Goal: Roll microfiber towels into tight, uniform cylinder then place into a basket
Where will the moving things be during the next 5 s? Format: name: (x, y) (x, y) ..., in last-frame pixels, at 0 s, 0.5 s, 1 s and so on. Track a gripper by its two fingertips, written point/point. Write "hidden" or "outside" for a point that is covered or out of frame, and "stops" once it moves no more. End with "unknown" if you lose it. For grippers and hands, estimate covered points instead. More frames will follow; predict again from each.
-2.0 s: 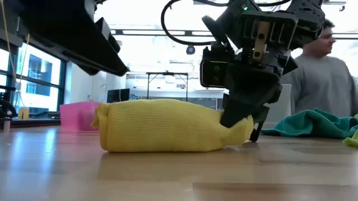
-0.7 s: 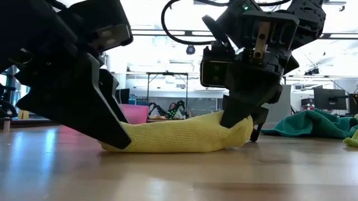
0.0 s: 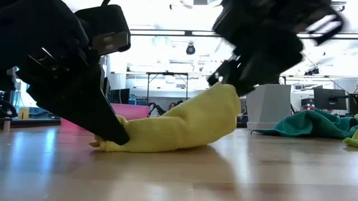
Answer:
yellow microfiber towel: (172, 124) (167, 128) (163, 132) (159, 133) (157, 134) (158, 131) (165, 126) (169, 126) (173, 131) (175, 132) (172, 128)
robot's left gripper: (118, 140)/(118, 141) (113, 147)/(113, 147) (114, 146)/(114, 146) (114, 147)/(113, 147) (115, 145)/(115, 145) (118, 124)/(116, 123) (131, 77)/(122, 73) (155, 72)/(148, 71) (154, 105)/(150, 110) (139, 127)/(134, 129) (134, 130)/(131, 131)
robot's right gripper: (246, 84)/(226, 98) (240, 91)/(220, 82) (221, 128)/(206, 115) (220, 136)/(197, 123) (211, 152)/(200, 144) (218, 158)/(218, 158) (223, 154)/(223, 154) (224, 152)/(224, 152) (226, 152)/(226, 153) (226, 148)/(224, 152) (241, 91)/(223, 104)

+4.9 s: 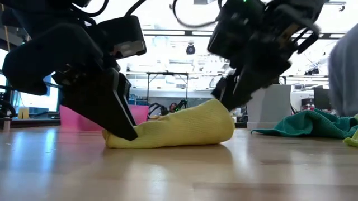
yellow microfiber towel: (172, 128) (172, 128) (169, 132) (173, 131) (177, 130) (183, 129) (191, 127) (192, 128) (194, 129) (197, 131) (188, 130)
robot's left gripper: (135, 130)/(131, 131) (135, 132)/(133, 133) (137, 133)/(135, 133) (139, 131)/(137, 130) (140, 131)/(137, 130) (144, 99)/(140, 101) (179, 50)/(177, 46) (189, 96)/(191, 101) (190, 112)/(193, 116) (192, 132)/(195, 135) (188, 135)/(188, 135)
robot's right gripper: (236, 99)/(222, 114) (230, 107)/(213, 98) (219, 132)/(205, 121) (215, 142)/(206, 133) (225, 149)/(222, 149) (245, 151)/(245, 152) (237, 137)/(237, 139) (238, 136)/(239, 137) (238, 135)/(239, 137) (236, 134)/(236, 138) (242, 98)/(239, 108)

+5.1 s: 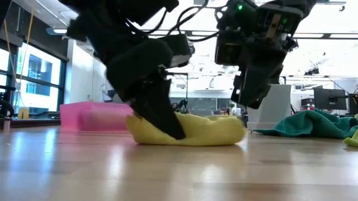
yellow microfiber towel: (186, 130) (158, 74) (120, 75) (109, 98) hidden hidden hidden hidden hidden hidden hidden
robot's left gripper: (184, 129)/(184, 129) (159, 71)/(160, 70) (120, 73)/(121, 73) (110, 99)/(111, 99) (106, 112)/(107, 112) (107, 114)/(108, 115) (105, 112)/(111, 115) (116, 91)/(123, 92) (152, 52)/(155, 41) (170, 23)/(171, 1) (184, 55)/(188, 31)
robot's right gripper: (247, 92)/(243, 103) (259, 69)/(254, 78) (261, 55)/(257, 64) (252, 61)/(249, 69) (252, 61)/(249, 69) (252, 61)/(249, 69) (252, 61)/(249, 69) (252, 61)/(248, 68) (251, 61)/(247, 68) (251, 61)/(247, 68) (245, 58)/(241, 65)

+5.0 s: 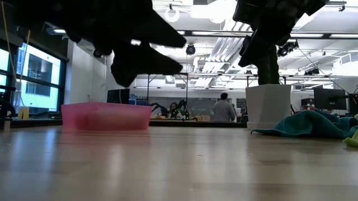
lime green microfiber towel: (354, 138) (354, 138) (354, 138) (351, 140) (346, 141) (328, 139) (316, 140) (308, 143) (300, 147) (291, 151) (257, 159)
robot's left gripper: (184, 55)/(188, 31) (192, 64)/(198, 39) (191, 61)/(195, 34) (189, 59)/(192, 30) (194, 42)/(196, 4) outside (195, 7)/outside (195, 10)/outside (194, 5)/outside (191, 0)/outside (193, 7)/outside
robot's right gripper: (245, 58)/(241, 65) (233, 47)/(232, 56) outside outside outside (291, 108)/(287, 116) outside outside (238, 130)/(237, 133) (299, 131)/(294, 133) (253, 141)/(252, 143)

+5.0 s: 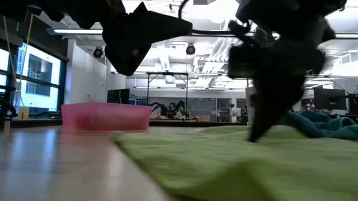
lime green microfiber towel: (257, 159) (224, 155) (227, 157) (225, 157) (222, 156) (212, 148) (215, 145) (216, 143) (216, 143) (218, 143) (207, 124)
robot's left gripper: (193, 7)/outside (182, 21)/outside (165, 65)/(153, 39) (148, 74)/(130, 41) (109, 61)/outside (105, 58)/outside (93, 103)/(43, 77) (116, 115)/(82, 120) (119, 115)/(90, 121) (119, 132)/(108, 137) (142, 74)/(142, 73)
robot's right gripper: (253, 141)/(252, 143) (223, 121)/(223, 125) (278, 140)/(273, 141) (250, 126)/(245, 130) (215, 121)/(207, 121) (188, 145)/(187, 142) (195, 123)/(194, 124) (243, 111)/(238, 113) (257, 111)/(250, 113) (257, 111)/(251, 113) (286, 116)/(275, 119)

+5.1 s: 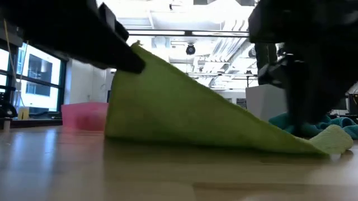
lime green microfiber towel: (201, 116) (201, 123) (196, 130) (194, 131) (194, 131) (194, 131) (194, 131) (194, 131) (194, 130) (189, 117) (179, 86)
robot's left gripper: (151, 53)/(151, 53) (143, 79)/(143, 79) (130, 96)/(130, 96) (129, 96)/(129, 96) (127, 98)/(127, 98) (127, 98)/(127, 98) (127, 98)/(127, 98) (127, 98)/(127, 98) (126, 98)/(126, 98) (129, 76)/(129, 76) outside
robot's right gripper: (307, 122)/(293, 124) (330, 102)/(314, 103) (305, 120)/(293, 118) (329, 136)/(299, 130) (299, 144)/(281, 133) (303, 138)/(292, 131) (302, 127)/(292, 120) (287, 125)/(280, 120) (279, 126)/(277, 124) (275, 98)/(275, 98) (257, 31)/(257, 31)

